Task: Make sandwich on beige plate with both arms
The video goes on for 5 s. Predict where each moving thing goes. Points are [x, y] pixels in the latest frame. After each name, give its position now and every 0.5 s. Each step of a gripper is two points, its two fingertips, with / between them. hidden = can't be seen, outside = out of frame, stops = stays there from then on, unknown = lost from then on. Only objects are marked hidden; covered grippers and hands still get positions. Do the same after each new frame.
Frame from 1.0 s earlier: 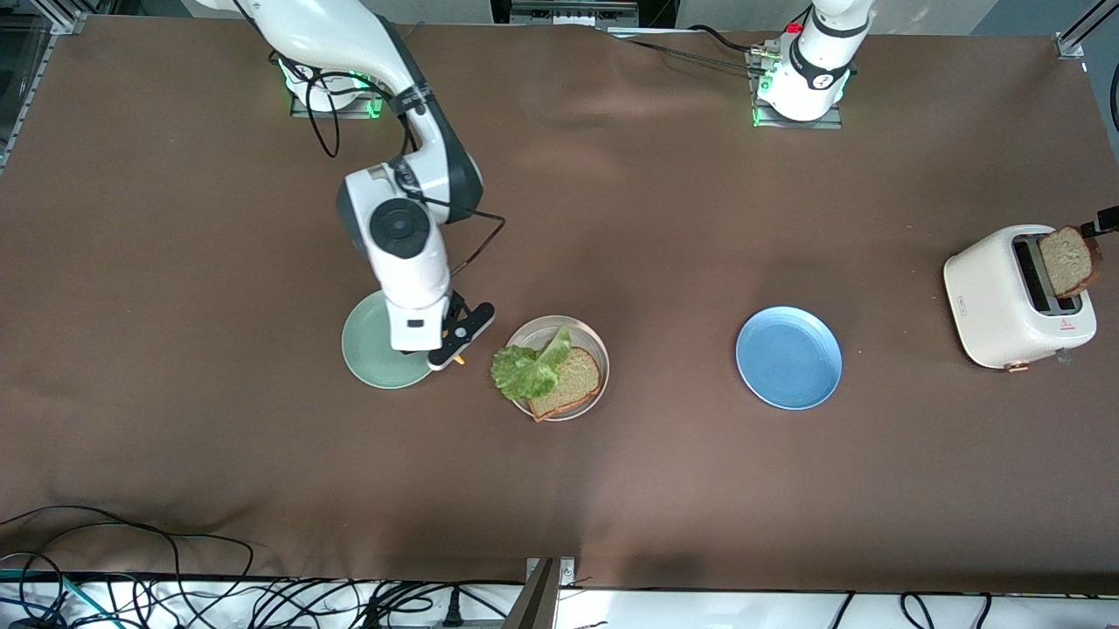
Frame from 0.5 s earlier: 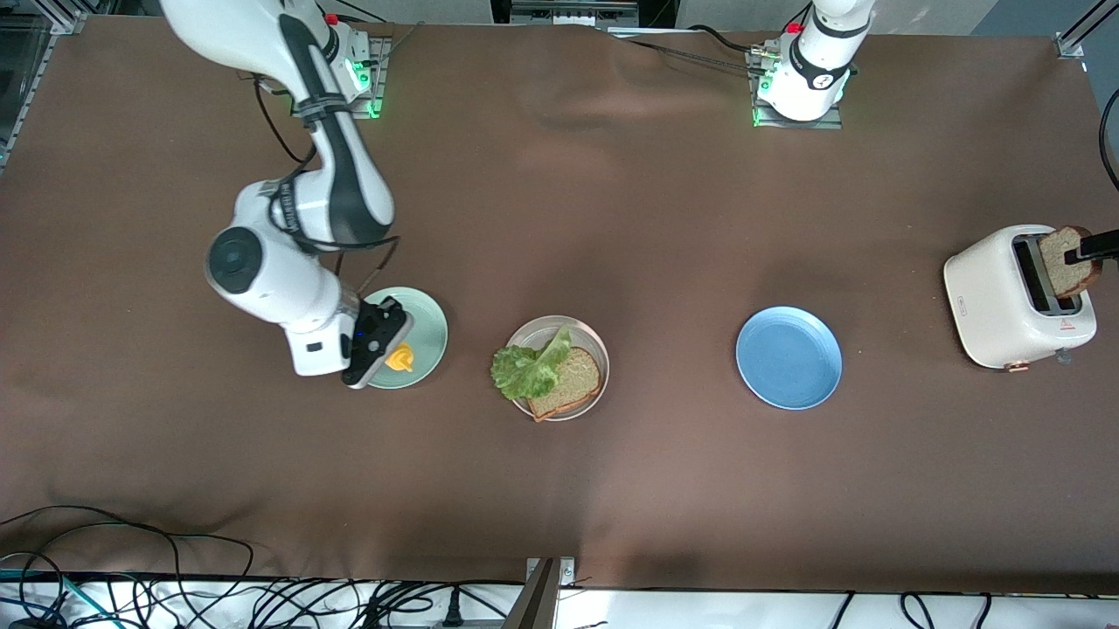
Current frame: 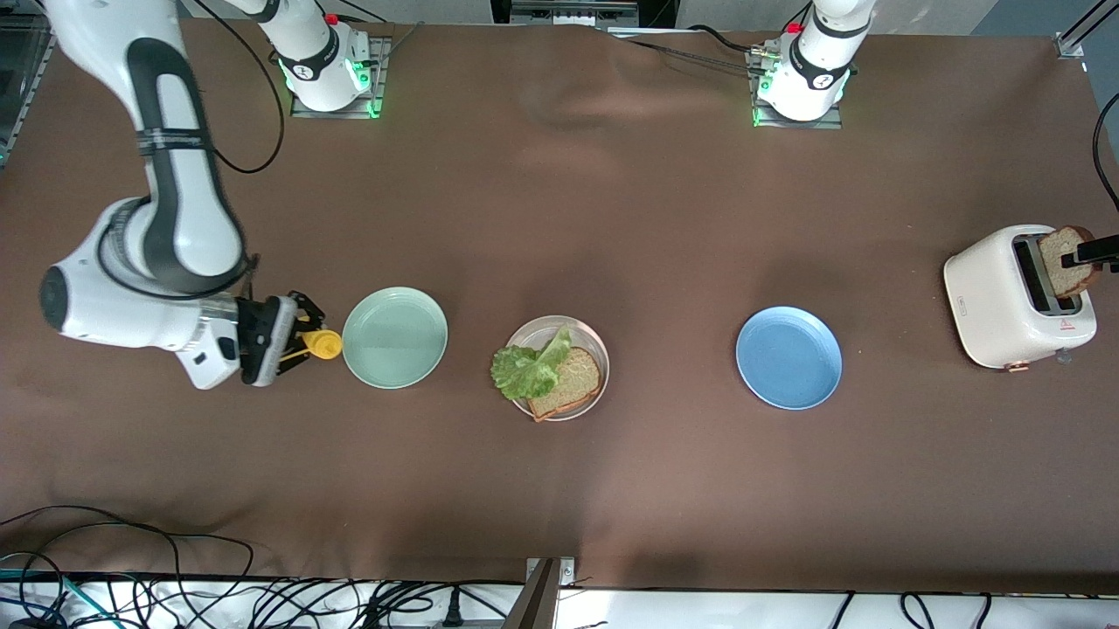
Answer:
yellow mustard bottle: [320, 344] [297, 327] [287, 313] [292, 313] [291, 317] [278, 320] stops
toasted bread slice: [1067, 262] [1064, 261] [1066, 257] [1065, 239] [1010, 249] [893, 274] [766, 306] [649, 334] [578, 348] [563, 358] [549, 368]
robot's left gripper: [1066, 262]/[1113, 266] [1061, 265]/[1094, 266] [1070, 258]/[1076, 259] [1103, 231]/[1108, 231] [1028, 251]/[1032, 252] [922, 271]/[925, 272] [779, 305]/[782, 306] [645, 333]/[648, 333] [589, 351]/[592, 351] [563, 358]/[566, 357] [557, 366]/[560, 365]
robot's right gripper: [331, 342]/[332, 338] [288, 321]/[288, 317] [302, 311]/[302, 307] [305, 310]/[305, 307] [304, 320]/[304, 305] [264, 326]/[263, 283] [256, 326]/[255, 281] [235, 324]/[237, 278] [175, 307]/[185, 261] [130, 282]/[162, 245] [83, 233]/[139, 219]

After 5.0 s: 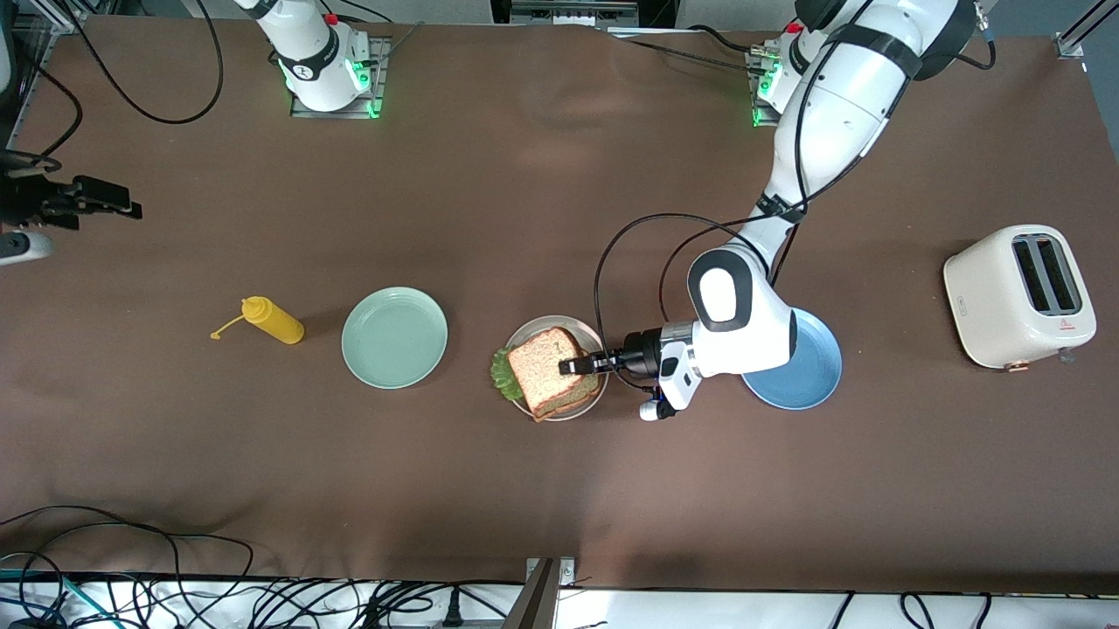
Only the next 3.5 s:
robot's left gripper: [558, 367]/[561, 366] [558, 372]/[567, 370] [577, 388]/[599, 381] [611, 401]/[634, 394] [708, 391]/[741, 388] [853, 345]/[901, 346] [913, 284]/[977, 286] [909, 249]/[974, 250]
robot's right gripper: [80, 225]/[138, 214] [51, 186]/[117, 192] [71, 186]/[136, 194] [70, 182]/[136, 190] [43, 187]/[112, 198] [42, 192]/[112, 202] [45, 197]/[117, 205] [49, 197]/[122, 204]

